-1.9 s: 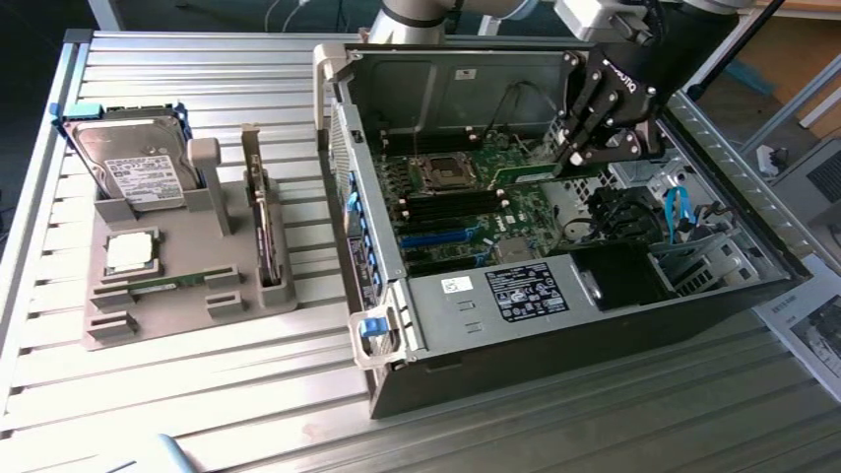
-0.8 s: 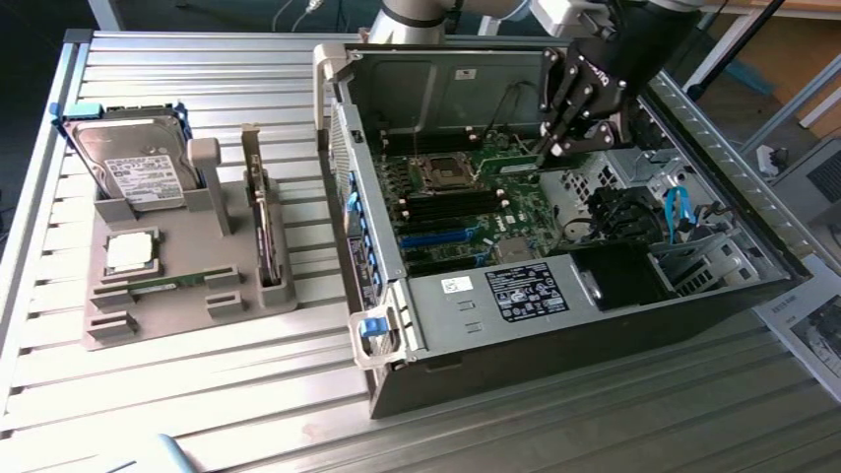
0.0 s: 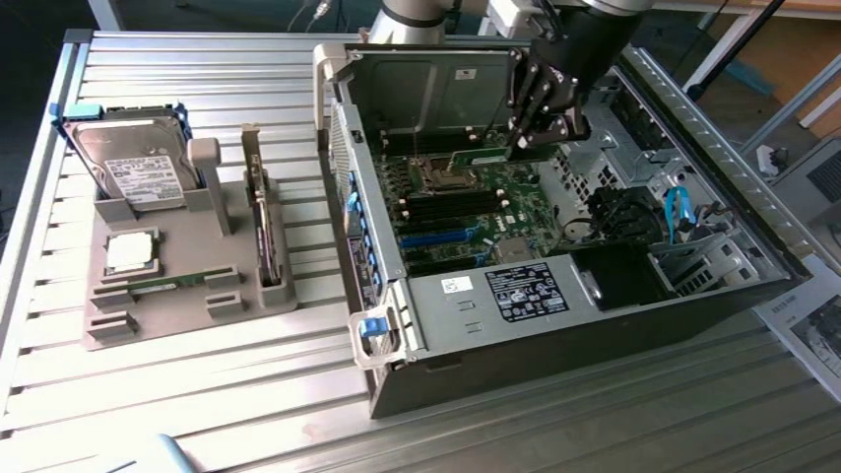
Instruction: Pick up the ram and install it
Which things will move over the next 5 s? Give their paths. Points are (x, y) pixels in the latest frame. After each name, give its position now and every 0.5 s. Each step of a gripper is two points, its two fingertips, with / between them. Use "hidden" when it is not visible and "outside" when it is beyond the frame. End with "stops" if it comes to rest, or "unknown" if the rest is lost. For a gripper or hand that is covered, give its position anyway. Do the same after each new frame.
green RAM stick: (501, 156) (493, 161) (485, 166) (478, 170) (473, 175) (469, 181) (465, 187) (460, 192) (457, 197) stops
black two-finger gripper: (509, 158)/(507, 152) (500, 163)/(499, 157) (491, 168)/(490, 162) (484, 171)/(482, 166) (478, 177)/(477, 171) (474, 182)/(473, 177) (471, 188)/(470, 183) (468, 194)/(466, 188) (465, 198)/(464, 192) stops

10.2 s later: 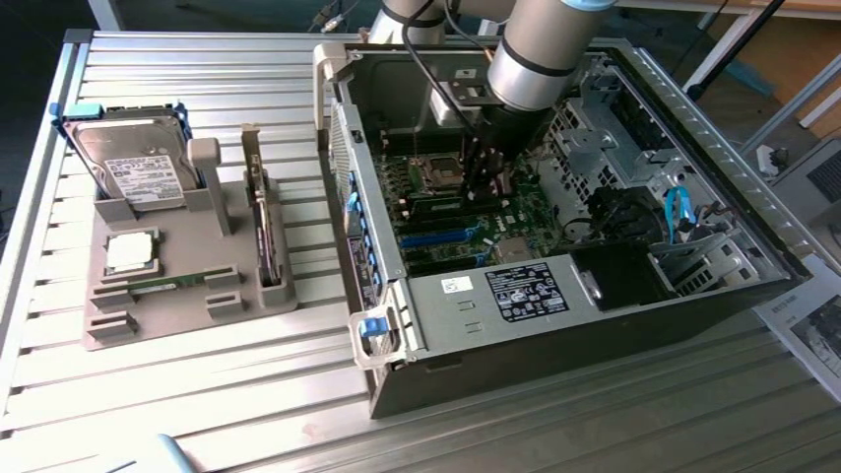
black two-finger gripper: (464, 206)/(463, 197) (467, 199)/(464, 188) (475, 180)/(472, 170) (477, 175)/(474, 168) (480, 175)/(478, 168) (496, 174)/(494, 168) (513, 173)/(510, 167) stops

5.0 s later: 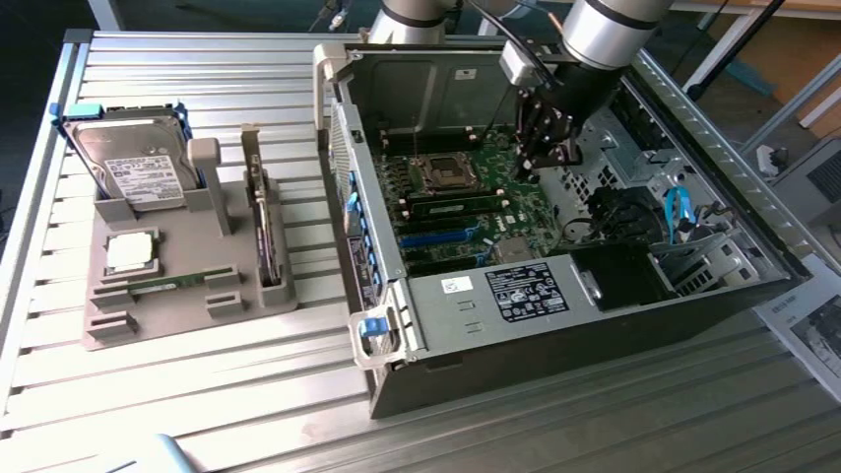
black two-finger gripper: (516, 176)/(514, 171) (513, 181)/(510, 176) (508, 187)/(505, 182) (504, 193)/(501, 188) (501, 198)/(498, 193) (501, 200)/(498, 194) (500, 196)/(497, 191) (492, 195)/(490, 190) (475, 198)/(473, 193) (458, 201)/(456, 196) (448, 203)/(447, 198)

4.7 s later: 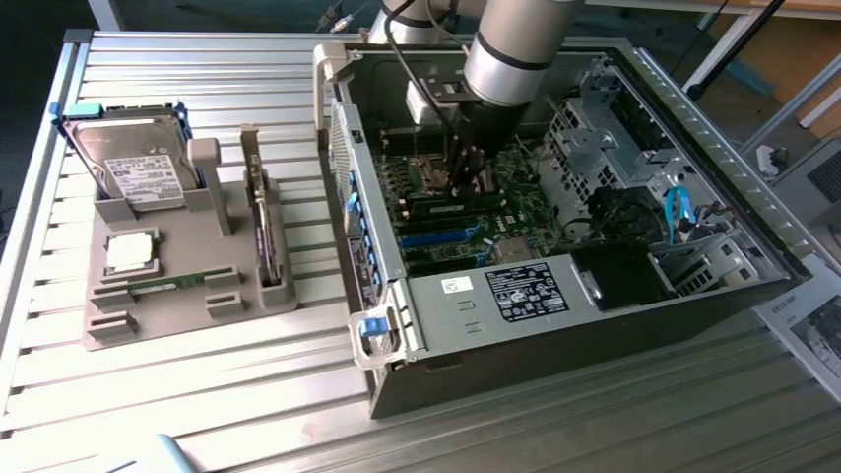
black two-finger gripper: (451, 202)/(449, 197) (447, 203)/(446, 198) (445, 203)/(444, 198) (444, 202)/(443, 197) (449, 190)/(447, 185) (453, 176)/(452, 171) (458, 159)/(456, 153) (459, 153)/(458, 148) (466, 150)/(465, 145) (482, 148)/(480, 142) (491, 147)/(490, 142)

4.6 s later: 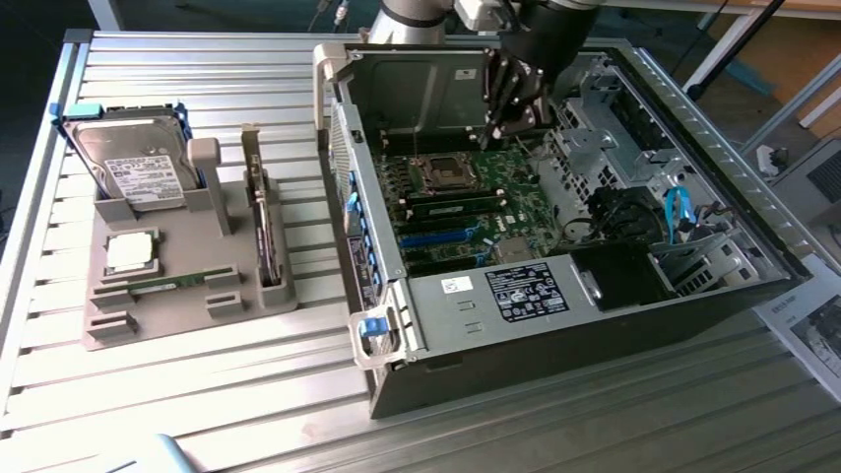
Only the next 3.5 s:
black two-finger gripper: (485, 147)/(484, 142) (493, 147)/(491, 142) (500, 146)/(499, 141) (508, 146)/(507, 141) stops

